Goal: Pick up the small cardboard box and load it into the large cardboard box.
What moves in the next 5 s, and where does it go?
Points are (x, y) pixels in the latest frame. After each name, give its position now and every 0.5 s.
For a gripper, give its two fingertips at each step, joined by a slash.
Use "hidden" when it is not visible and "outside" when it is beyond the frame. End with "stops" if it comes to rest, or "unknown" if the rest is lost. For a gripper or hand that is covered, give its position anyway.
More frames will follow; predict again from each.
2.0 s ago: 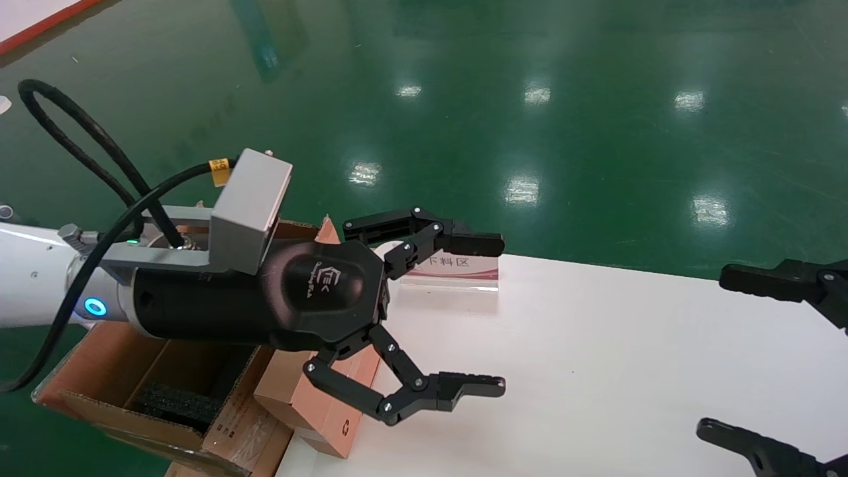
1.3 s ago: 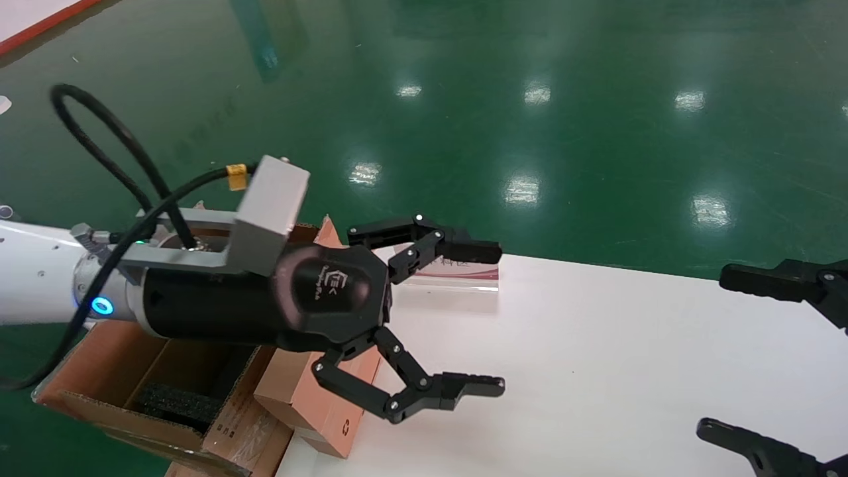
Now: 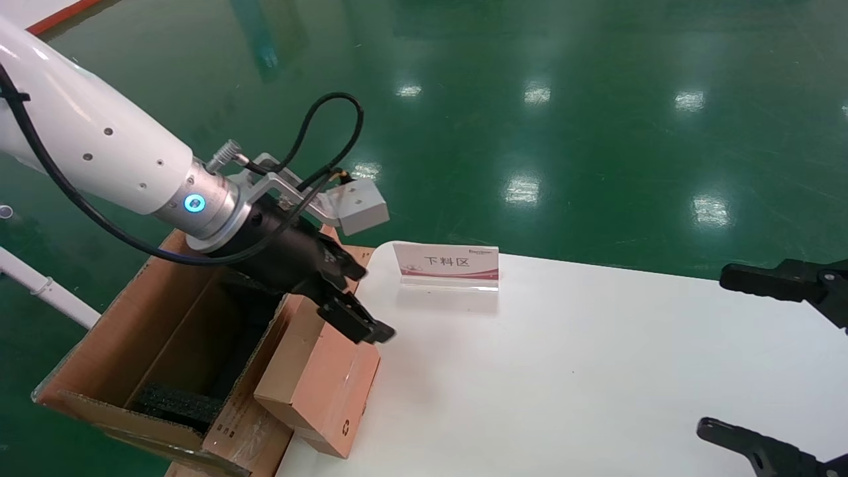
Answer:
small cardboard box: (322, 367) (322, 367) (322, 367) (322, 367) (322, 367) (321, 367) (324, 356) (328, 345) (317, 171) (210, 158) (151, 240)
robot's left gripper: (393, 321)/(375, 269) (353, 319)/(332, 272) (336, 342)/(315, 295) (332, 358)/(311, 311) (331, 363)/(310, 316) (331, 361)/(312, 318) (329, 354)/(317, 327) (338, 321)/(330, 305) (306, 160)/(295, 146) (205, 135)/(193, 120) (159, 224)/(149, 210)
robot's right gripper: outside/(842, 321) outside/(842, 321) outside/(842, 321) outside/(842, 321) outside/(843, 321) outside/(839, 322) (816, 459)/(819, 334) (794, 412)/(797, 360) (791, 391)/(792, 378) (791, 390)/(792, 378) (794, 413)/(797, 360)

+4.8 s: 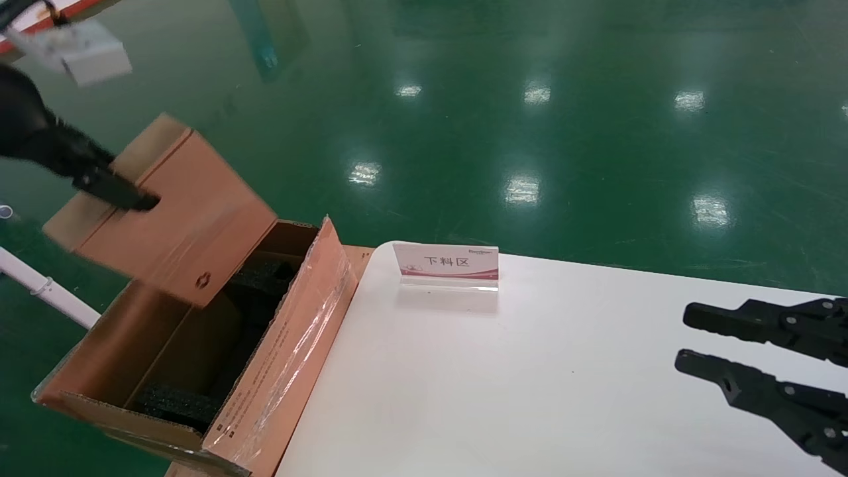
small cardboard box: (162, 211) (135, 284) (140, 310) (130, 322) (118, 318) (123, 307) (126, 307) (134, 304) (139, 306) (143, 310) (142, 315)
large open cardboard box: (205, 344) (205, 344) (205, 344) (205, 344) (205, 344) (205, 344) (204, 344) (202, 344) (198, 345) (195, 346) (188, 345)
robot's left gripper: (170, 192)/(159, 178) (156, 258)/(145, 245) (160, 283)/(149, 271) (148, 294)/(136, 283) (137, 289)/(126, 279) (142, 283)/(132, 274) (144, 282)/(134, 274) (148, 277)/(139, 269) (150, 276)/(141, 268) (155, 283)/(146, 276) (155, 289)/(146, 282)
robot's right gripper: (792, 400)/(793, 370) (804, 438)/(808, 344) outside/(832, 326) outside/(842, 321) stops

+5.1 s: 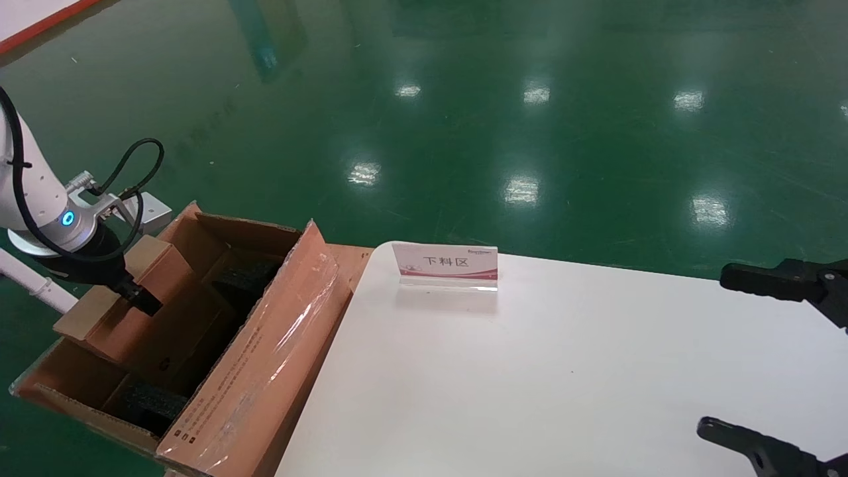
small cardboard box: (142, 315) (178, 342) (215, 368) stops
robot's left gripper: (155, 289)/(146, 282) (156, 291)/(142, 280) (166, 289)/(140, 268) (227, 235)/(196, 202) (269, 213)/(238, 173) (340, 248)/(318, 203) (423, 299)/(408, 242) (490, 344)/(480, 264) (500, 361)/(495, 248) (482, 359)/(478, 234) (487, 360)/(483, 238)

